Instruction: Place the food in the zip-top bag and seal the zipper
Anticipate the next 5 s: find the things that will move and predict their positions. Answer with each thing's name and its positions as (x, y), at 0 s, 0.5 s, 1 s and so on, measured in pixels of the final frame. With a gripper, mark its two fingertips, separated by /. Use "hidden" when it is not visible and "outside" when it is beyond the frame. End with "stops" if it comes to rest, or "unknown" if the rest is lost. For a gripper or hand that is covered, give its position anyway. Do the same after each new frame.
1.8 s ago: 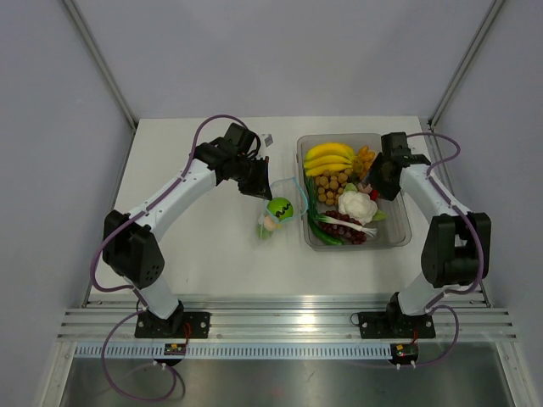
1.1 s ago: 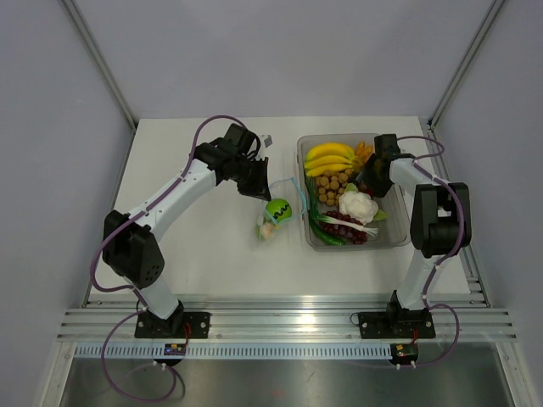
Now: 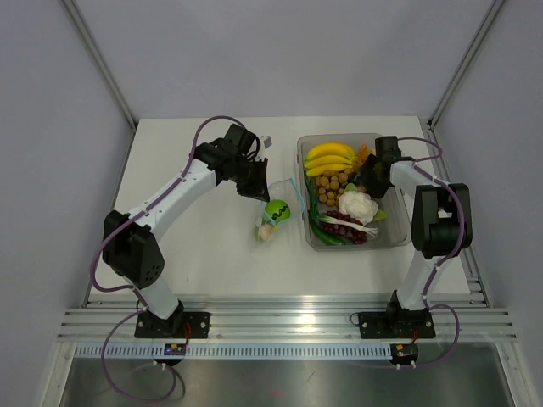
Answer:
beige egg: (361, 187) (363, 181) (364, 176) (328, 177) (295, 187) (283, 201) (276, 211) (274, 216) stops
robot's right gripper: (355, 186)/(368, 194) (359, 176)/(370, 183) (360, 170)/(371, 178) (320, 173)/(330, 176) (288, 183)/(297, 185) (279, 186)/(291, 188) (278, 189)/(293, 191) (317, 169)/(332, 172) (367, 187)/(380, 190) (360, 192)/(372, 195) (317, 189)/(336, 191)

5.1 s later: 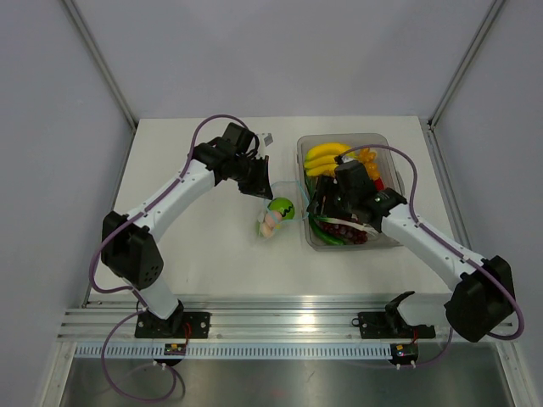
clear zip-top bag with blue zipper: (282, 208) (277, 206) (272, 203) (272, 204) (270, 207) (267, 209) (264, 210) (262, 211) (262, 210) (265, 210) (270, 212)
green toy watermelon: (281, 209) (276, 205) (273, 201) (273, 203) (269, 205) (262, 207) (257, 209) (255, 208) (255, 207) (260, 205) (265, 207)
beige egg: (266, 229) (267, 229) (275, 230) (283, 230) (282, 231) (277, 232) (274, 233) (275, 231) (275, 230) (277, 231) (280, 232)
light green toy vegetable: (263, 226) (268, 219) (279, 215) (286, 215) (280, 217) (267, 220) (258, 221) (257, 221) (258, 220) (262, 221) (267, 226)
robot's left gripper: (272, 196)/(272, 196) (270, 195)/(270, 195) (242, 191)/(265, 191) (242, 193)/(258, 192) (255, 190)/(255, 190) (248, 193)/(248, 193) (247, 192)/(247, 192) (245, 192)/(245, 192) (222, 201)/(248, 190) (231, 180)/(249, 193) (280, 194)/(282, 217)
robot's right gripper: (308, 209)/(326, 212) (303, 215)/(303, 215) (282, 189)/(282, 189) (281, 195)/(281, 195) (279, 196)/(298, 190) (299, 232)/(310, 222) (286, 231)/(295, 221) (285, 225)/(287, 223) (285, 221)/(285, 221) stops

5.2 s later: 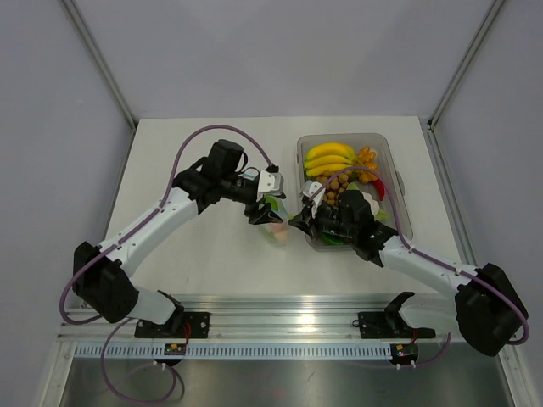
clear zip-top bag with blue zipper: (271, 212) (272, 213) (272, 214) (272, 216) (268, 220) (265, 224) (266, 226) (270, 221) (268, 215) (257, 205) (247, 229)
green toy watermelon: (267, 208) (268, 209) (267, 209) (265, 210) (259, 216) (259, 223) (261, 228) (263, 223) (259, 216) (245, 205) (238, 228)
beige egg: (277, 226) (277, 227) (277, 227) (278, 226) (279, 226) (282, 225) (284, 223) (286, 217) (281, 212) (264, 204) (259, 226)
beige egg: (281, 234) (282, 235) (282, 235) (283, 234) (286, 232) (289, 226) (291, 222) (294, 219) (289, 215) (268, 206) (256, 218)
light green toy vegetable: (268, 227) (269, 228) (269, 228) (270, 228) (268, 230) (267, 230) (268, 230) (271, 229) (265, 223) (244, 207) (236, 216)
robot's left gripper: (286, 199)/(284, 221) (294, 211)/(290, 228) (297, 212)/(295, 223) (296, 217)/(295, 220) (295, 218)/(295, 219) (284, 218)/(284, 220) (258, 217)/(259, 219) (238, 213)/(239, 214) (230, 212)/(231, 213) (231, 186)/(232, 187) (234, 199)/(248, 225)
robot's right gripper: (289, 221)/(289, 221) (291, 221)/(291, 221) (291, 222)/(291, 222) (291, 221)/(291, 221) (293, 221)/(293, 221) (296, 213)/(296, 213) (298, 208)/(298, 208) (302, 201)/(302, 201) (302, 200)/(302, 200) (281, 160)/(301, 149) (304, 159)/(332, 159)

